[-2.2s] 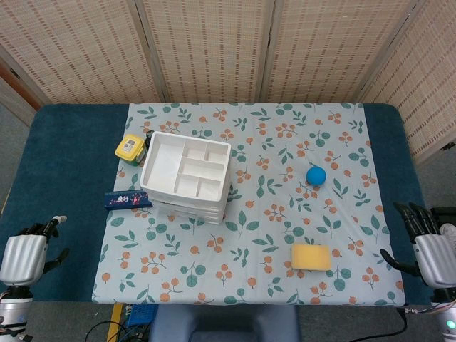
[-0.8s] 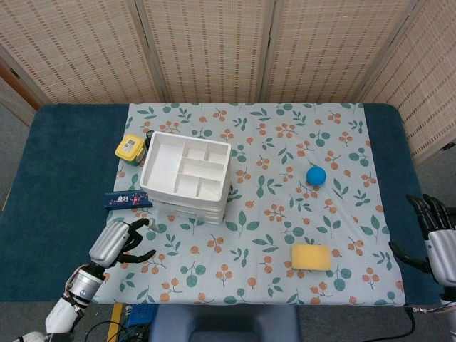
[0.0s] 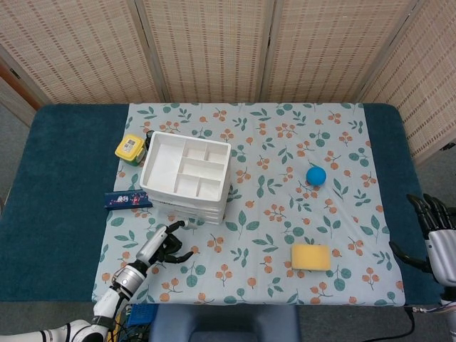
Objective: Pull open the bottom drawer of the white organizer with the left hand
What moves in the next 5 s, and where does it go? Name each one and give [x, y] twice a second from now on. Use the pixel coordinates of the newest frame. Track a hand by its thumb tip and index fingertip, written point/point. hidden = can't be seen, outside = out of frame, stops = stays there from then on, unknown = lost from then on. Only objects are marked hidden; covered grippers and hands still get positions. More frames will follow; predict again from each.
left robot hand: [192, 252]/[193, 226] [201, 248]/[193, 223] [200, 241]/[187, 218] [199, 237]/[185, 215] [201, 234]/[187, 213] [201, 230]/[188, 211] [201, 228]/[188, 210] [201, 228]/[188, 212] [199, 232]/[187, 216] [197, 239]/[192, 223] [192, 249]/[192, 227]
right robot hand: [390, 243]/[408, 195] [391, 244]/[409, 196] [392, 245]/[411, 197] [393, 246]/[411, 198] [394, 246]/[413, 198] stops

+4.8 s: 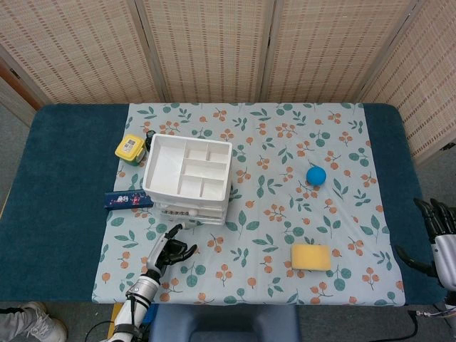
clear plastic drawer: [191, 197] [191, 197] [191, 197] [191, 197] [191, 199] [191, 206] [190, 217] [190, 224] stops
small white ball: [192, 212] [192, 212] [192, 212] [192, 212] [192, 213] [192, 219] [192, 230] [192, 237] stops
left robot hand: [195, 246]/[194, 224] [186, 255]/[188, 232] [180, 243]/[183, 211] [181, 241]/[183, 211] [182, 241]/[184, 214] [181, 244]/[185, 220] [180, 255]/[185, 232] [181, 264]/[187, 241] [178, 264]/[188, 238] [177, 253]/[188, 230] [179, 233]/[193, 219]

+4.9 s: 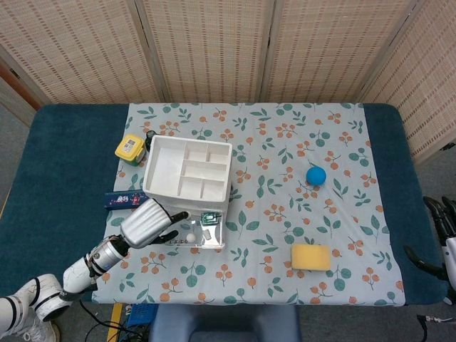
left robot hand: [177, 232]/[190, 217] [187, 234]/[206, 227] [187, 237]/[204, 234] [185, 239]/[203, 238] [186, 240]/[202, 239] [187, 240]/[202, 240] [188, 240]/[201, 241] [190, 242]/[202, 243] stops

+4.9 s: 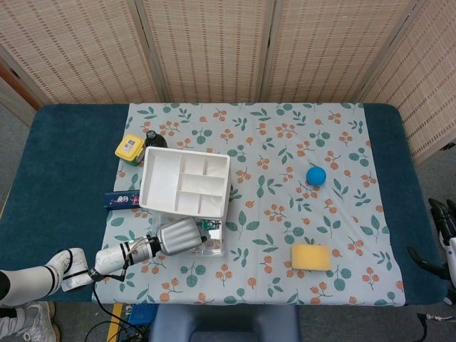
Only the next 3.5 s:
small white ball: hidden hidden hidden hidden [110, 210] [128, 223] [139, 233] [141, 236]
left robot hand: [192, 245]/[202, 246] [186, 239]/[196, 237] [175, 231]/[185, 227] [141, 220]/[147, 211] [108, 215]/[112, 203] [122, 226]/[128, 211] [112, 224]/[118, 201] [84, 225]/[85, 196]
right robot hand: [408, 248]/[429, 199] [408, 248]/[428, 199] [407, 247]/[427, 199] [405, 247]/[424, 198] [401, 247]/[421, 198] [402, 247]/[422, 198] [401, 247]/[421, 198] [392, 250]/[407, 201]

